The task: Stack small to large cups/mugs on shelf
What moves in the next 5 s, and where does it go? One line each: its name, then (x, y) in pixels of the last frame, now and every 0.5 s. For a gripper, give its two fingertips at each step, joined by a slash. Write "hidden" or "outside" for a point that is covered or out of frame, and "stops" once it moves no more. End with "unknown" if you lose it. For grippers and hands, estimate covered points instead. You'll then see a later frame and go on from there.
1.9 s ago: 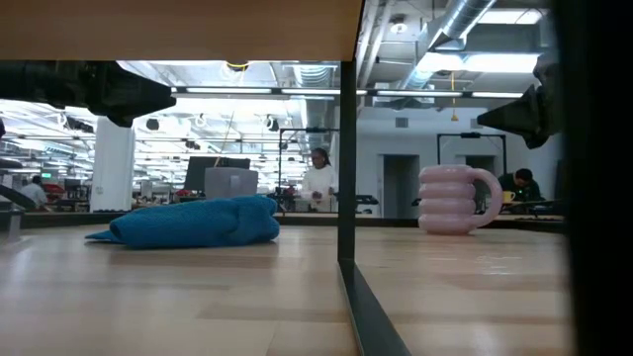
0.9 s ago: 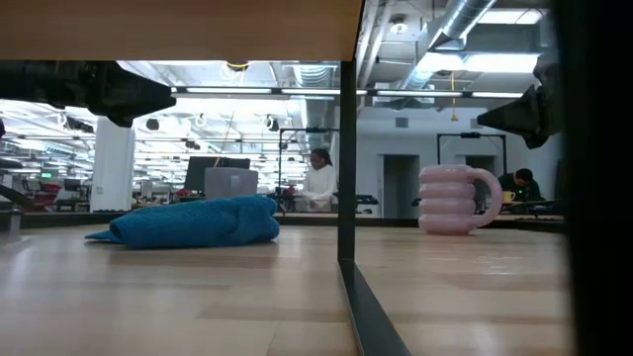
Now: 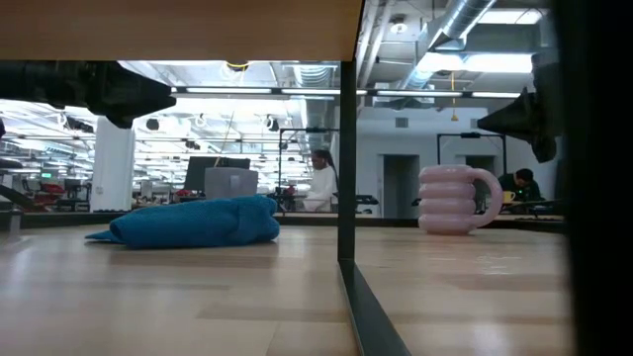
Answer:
robot's right gripper: (477, 125)/(478, 127) (478, 127)/(478, 129) (478, 127)/(478, 129) (477, 98)/(477, 100) (468, 67)/(467, 69) (439, 85)/(440, 87) (456, 129)/(458, 130) (459, 156)/(461, 156) (451, 157)/(453, 158) stops

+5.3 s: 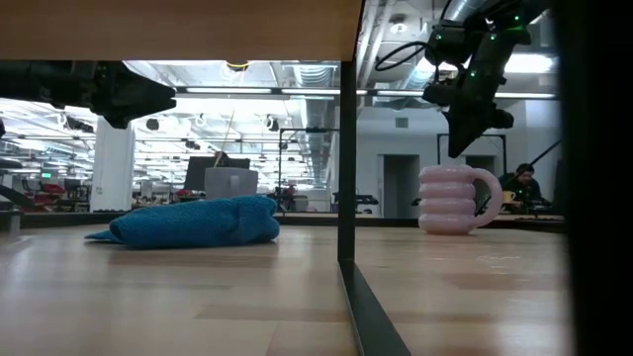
pink ribbed mug: (456, 200) (456, 200) (456, 200) (456, 200) (456, 200) (454, 200) (448, 200) stops
robot's right gripper: (450, 157)/(452, 158) (446, 156)/(448, 156) (443, 155)/(453, 158) (440, 153)/(455, 159) (455, 162)/(468, 165) (437, 170)/(445, 171) (427, 176)/(432, 176) (430, 171)/(434, 171) (419, 143)/(420, 143) (422, 149)/(414, 145) (424, 183)/(416, 180)

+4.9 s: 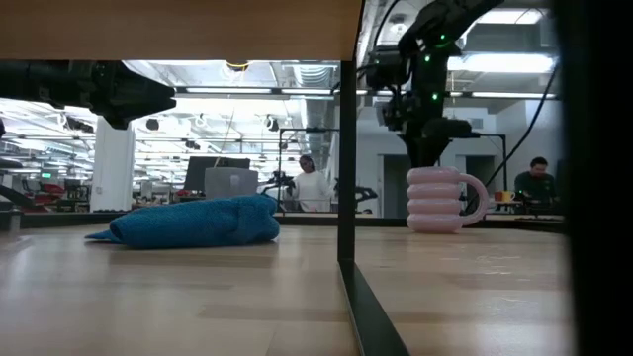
pink ribbed mug: (443, 200) (444, 199) (444, 198) (445, 198) (439, 193) (414, 149) (395, 81) (382, 42) hidden hidden hidden
robot's right gripper: (424, 179)/(415, 175) (424, 184)/(421, 183) (442, 183)/(443, 183) (442, 184)/(443, 183) (441, 183)/(442, 183) (417, 141)/(417, 141) (399, 79)/(400, 80) (383, 20)/(384, 22) outside outside outside

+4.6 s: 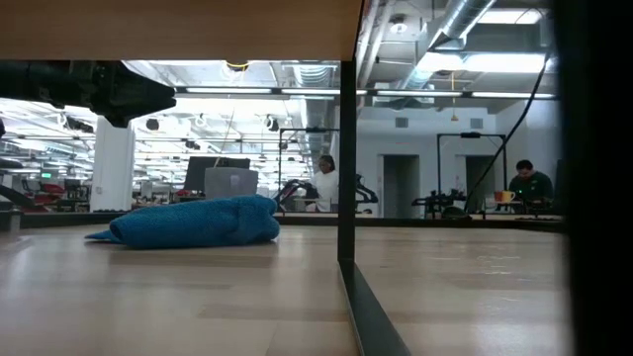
pink ribbed mug: hidden hidden hidden hidden hidden (304, 98) (315, 133) (318, 135) (325, 142) (333, 150) (336, 163)
robot's right gripper: outside outside outside outside (305, 36)/(307, 38) (335, 101)/(337, 102) (341, 124)/(342, 124) (343, 132)/(345, 132) (341, 127)/(343, 128) (356, 145)/(357, 145) (360, 163)/(362, 164)

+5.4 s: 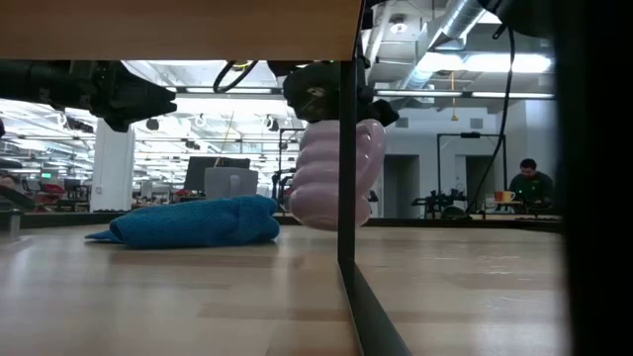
pink ribbed mug: (336, 175) (329, 179) (332, 179) (333, 184) (331, 183) (330, 184) (331, 187) (333, 190) stops
robot's right gripper: (353, 164)/(355, 164) (351, 166)/(353, 166) (352, 164)/(356, 165) (352, 162)/(356, 163) (351, 162)/(356, 164) (349, 162)/(356, 164) (343, 156)/(358, 161) (319, 125)/(337, 134) (333, 47)/(345, 54) outside (370, 3)/(377, 8)

